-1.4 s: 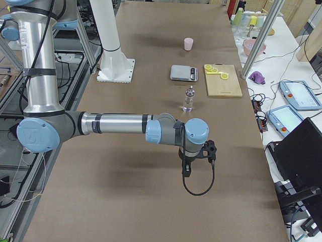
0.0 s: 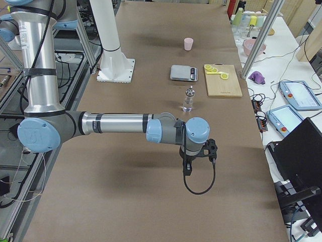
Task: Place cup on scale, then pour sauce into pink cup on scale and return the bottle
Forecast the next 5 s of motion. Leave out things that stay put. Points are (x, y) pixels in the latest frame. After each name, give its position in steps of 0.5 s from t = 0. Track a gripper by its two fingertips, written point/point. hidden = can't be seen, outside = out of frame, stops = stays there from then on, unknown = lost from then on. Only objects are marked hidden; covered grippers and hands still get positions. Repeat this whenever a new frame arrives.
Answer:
robot's left gripper: outside outside outside outside outside outside outside outside/(188, 1) (187, 11)/(190, 15) (189, 24)/(191, 28) (188, 32)/(190, 36)
robot's right gripper: (184, 153)/(185, 171) (185, 152)/(185, 170) (185, 151)/(186, 169) (186, 150)/(186, 169) (186, 150)/(187, 168) (186, 150)/(187, 168) (187, 148)/(189, 166) (188, 147)/(190, 164) stops

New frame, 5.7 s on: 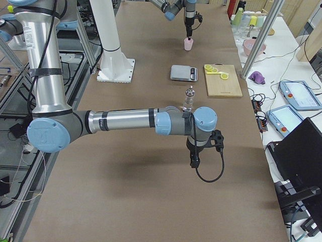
pink cup: (188, 44) (188, 44) (188, 44) (190, 40) (190, 41) (188, 51) (185, 60) (183, 64) stops
robot's left gripper: (187, 37)/(189, 41) (187, 40)/(187, 43) (187, 42)/(187, 42) (188, 38)/(188, 38) (189, 37)/(189, 37) (184, 49)/(184, 49) (184, 57)/(184, 58) (180, 62)/(181, 62) (179, 62)/(179, 63) (179, 63)/(179, 63) (179, 60)/(182, 64)

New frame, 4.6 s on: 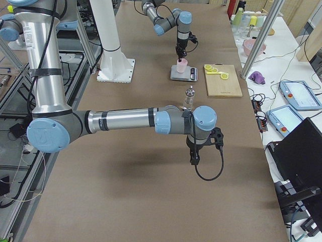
robot's left gripper: (179, 63)/(179, 63) (179, 60)/(183, 64) (179, 54)/(184, 59) (180, 43)/(185, 47) (183, 30)/(187, 35) (184, 27)/(188, 32) stops
robot's right gripper: (190, 143)/(192, 161) (190, 142)/(192, 160) (192, 137)/(195, 154) (192, 112)/(198, 127) (188, 89)/(193, 102) (179, 81)/(182, 92) (174, 84)/(177, 94) (176, 89)/(179, 99) (180, 92)/(183, 102) (180, 96)/(184, 106) (181, 96)/(185, 105)

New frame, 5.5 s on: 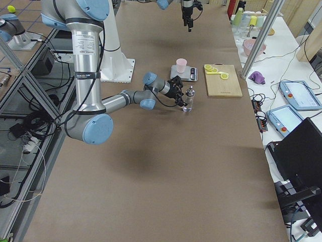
clear glass sauce bottle: (189, 100) (189, 100) (189, 100) (189, 99) (189, 99) (190, 98) (196, 94) (196, 87) (195, 80) (195, 73) (194, 73)
robot's right gripper: (183, 96)/(186, 105) (184, 96)/(188, 105) (185, 97)/(188, 106) (187, 98)/(190, 107) (188, 99)/(191, 107) (191, 97)/(193, 103) (197, 94)/(199, 100) (201, 96)/(204, 100) (197, 83)/(201, 86) (195, 76)/(199, 78) (195, 77)/(200, 78)

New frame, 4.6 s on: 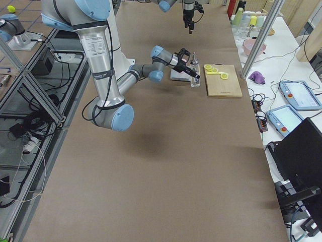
clear glass sauce bottle: (195, 72) (194, 73) (194, 73) (193, 74) (192, 74) (190, 75) (189, 75) (190, 74) (191, 73) stops
robot's left gripper: (186, 29)/(190, 35) (186, 29)/(190, 34) (190, 21)/(193, 26) (191, 12)/(191, 18) (191, 10)/(191, 16) stops
robot's right gripper: (195, 75)/(199, 78) (195, 77)/(200, 78) (195, 79)/(199, 79) (194, 79)/(198, 77) (192, 81)/(196, 78) (191, 81)/(194, 77) (190, 79)/(193, 74) (191, 77)/(194, 70) (192, 76)/(194, 69) stops

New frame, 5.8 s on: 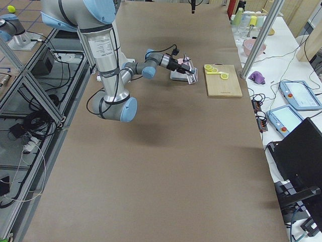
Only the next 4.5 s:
clear glass sauce bottle: (190, 71) (192, 80) (194, 90) (197, 99) (196, 106) (195, 108) stops
robot's right gripper: (192, 76)/(195, 74) (195, 82)/(197, 84) (197, 92)/(199, 97) (198, 98)/(199, 105) (198, 105)/(198, 113) (197, 109)/(197, 117) (196, 109)/(196, 116) (197, 108)/(197, 115) stops

